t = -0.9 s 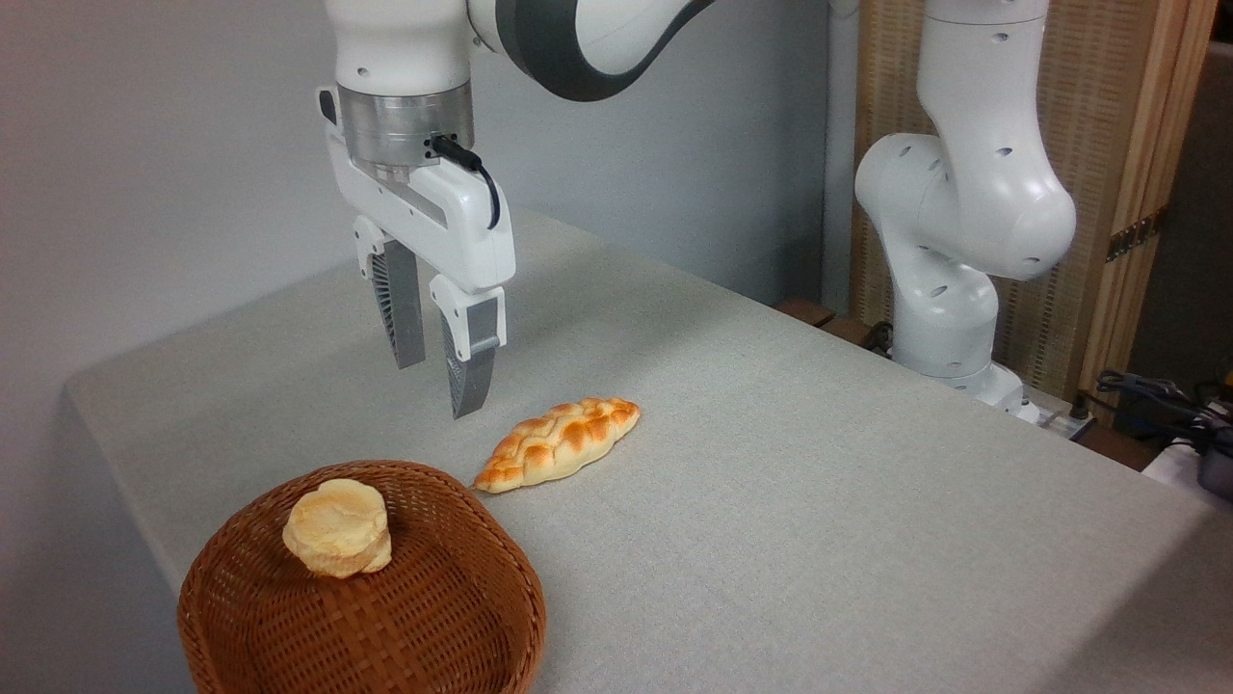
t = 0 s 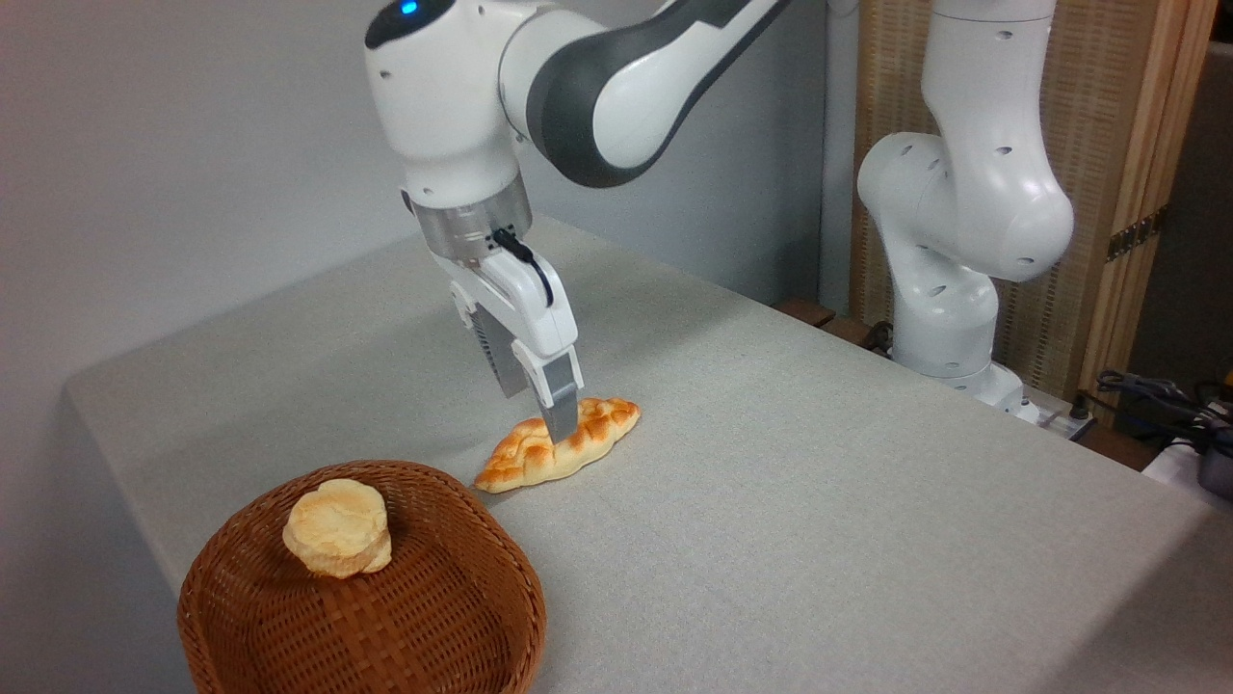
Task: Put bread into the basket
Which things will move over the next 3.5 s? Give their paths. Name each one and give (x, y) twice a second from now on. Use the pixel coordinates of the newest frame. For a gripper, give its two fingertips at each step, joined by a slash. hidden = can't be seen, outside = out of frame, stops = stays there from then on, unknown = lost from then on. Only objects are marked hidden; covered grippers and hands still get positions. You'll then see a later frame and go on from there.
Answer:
long golden croissant: (557, 443) (557, 443) (555, 441) (555, 443) (543, 440) (482, 387) (373, 419) (366, 576)
robot gripper: (514, 393)/(564, 440) (528, 424)/(568, 463) (530, 441)/(570, 482) (534, 443)/(561, 470) (522, 436)/(547, 459) (464, 379)/(486, 401) (362, 405)/(386, 433) (317, 453)/(359, 508)

